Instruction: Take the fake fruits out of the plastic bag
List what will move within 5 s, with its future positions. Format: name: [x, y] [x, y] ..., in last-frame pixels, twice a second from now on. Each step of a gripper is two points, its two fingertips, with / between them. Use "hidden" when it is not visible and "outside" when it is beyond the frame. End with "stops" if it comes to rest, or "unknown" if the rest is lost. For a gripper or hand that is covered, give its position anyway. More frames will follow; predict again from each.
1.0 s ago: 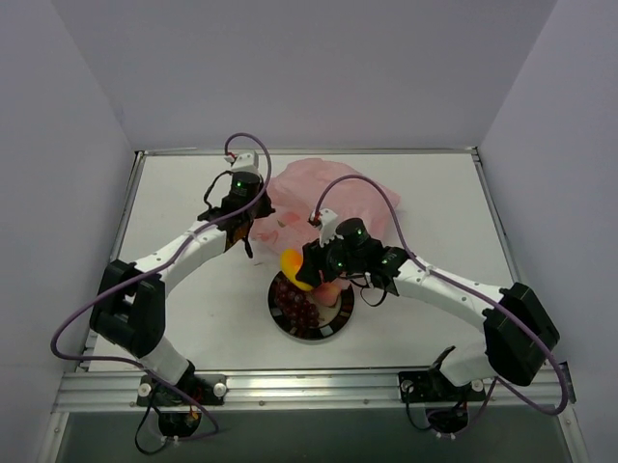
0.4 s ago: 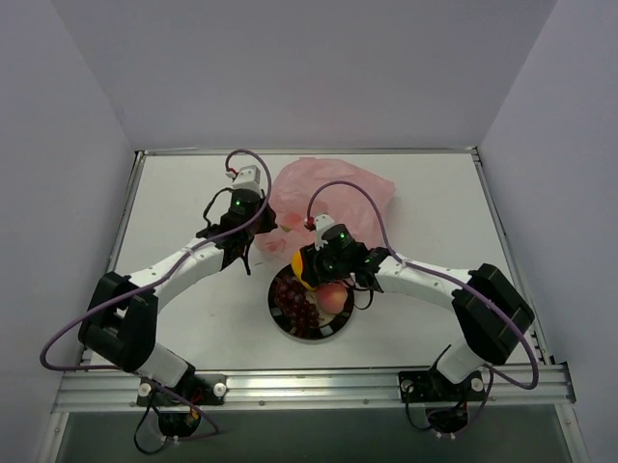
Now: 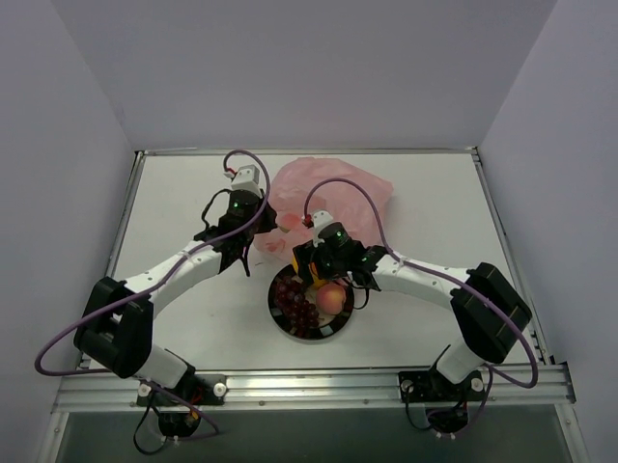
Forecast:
pink plastic bag: [323, 204] [311, 192] [308, 189] [306, 188] [304, 187] [297, 184] [305, 189] [296, 181] [316, 188] [311, 182] [304, 184]
robot's left gripper: [277, 211]/[277, 211] [274, 215]/[274, 215] [276, 201]/[276, 201] [277, 200]/[277, 200] [275, 198]/[275, 198] [273, 199]/[273, 199] [275, 194]/[275, 194] [273, 194]/[273, 194] [250, 190]/[277, 184] [289, 207]/[304, 208] [303, 190]/[317, 191]
robot's right gripper: [299, 273]/[322, 261] [314, 184]/[332, 180] [283, 236]/[305, 233] [278, 233]/[290, 229] [267, 194]/[270, 196] [264, 182]/[264, 182] [249, 170]/[248, 169] [262, 171]/[259, 167] [271, 178]/[270, 178] [260, 174]/[259, 172] [260, 168]/[259, 168]

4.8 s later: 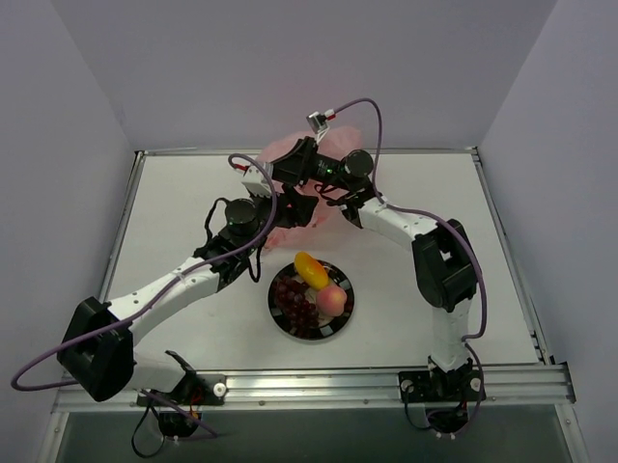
pink plastic bag: [307, 183] [298, 185] [302, 196] [309, 200] [313, 198] [307, 201] [316, 200] [324, 187] [324, 185] [335, 204] [335, 205]
robot's left gripper: [295, 195]/[315, 197] [295, 193]/[315, 196] [291, 195]/[312, 199] [314, 180]/[331, 182] [327, 173]/[327, 173] [344, 201]/[344, 201] [328, 172]/[328, 172] [316, 164]/[343, 169] [253, 152]/[286, 155] [172, 245]/[210, 245] [168, 254]/[205, 255]
robot's right gripper: [257, 172]/[256, 171] [271, 98]/[258, 118] [321, 54]/[288, 74] [318, 55]/[285, 76] [316, 45]/[282, 66] [318, 30]/[282, 49] [331, 78]/[310, 99] [389, 141]/[391, 142] [405, 202]/[410, 204] [432, 234]/[435, 235] [456, 224]/[485, 243]

